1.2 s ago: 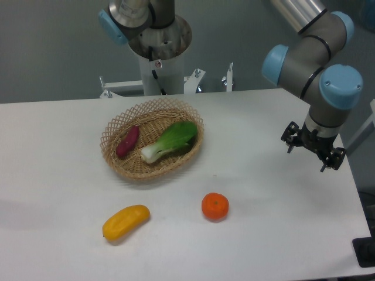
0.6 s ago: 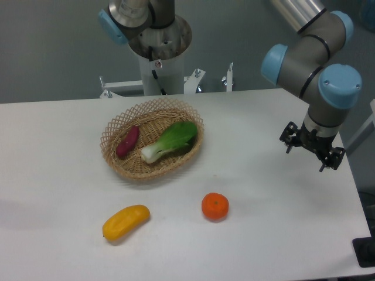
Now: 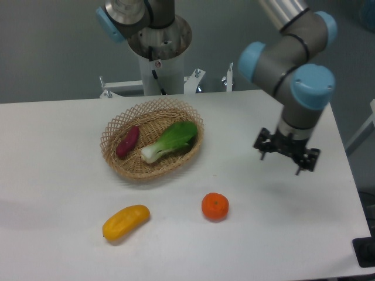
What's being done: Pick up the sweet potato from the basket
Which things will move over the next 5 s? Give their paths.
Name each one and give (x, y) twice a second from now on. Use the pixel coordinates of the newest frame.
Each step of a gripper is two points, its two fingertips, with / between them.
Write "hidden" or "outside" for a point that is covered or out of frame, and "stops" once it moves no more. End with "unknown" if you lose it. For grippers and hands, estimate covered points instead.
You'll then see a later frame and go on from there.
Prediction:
purple sweet potato: (128, 141) (128, 141) (128, 141) (128, 141) (128, 141) (129, 142) (135, 144) (152, 147) (199, 152) (249, 157) (292, 158)
gripper: (299, 173)/(266, 159) (233, 171)/(204, 154) (167, 174)/(145, 153) (137, 164)/(119, 142) (131, 159)/(116, 139) (128, 153)/(121, 143) (126, 152)/(125, 151) (147, 153)/(146, 152) (200, 155)/(198, 154) (253, 163)/(251, 162) (295, 164)/(293, 163)

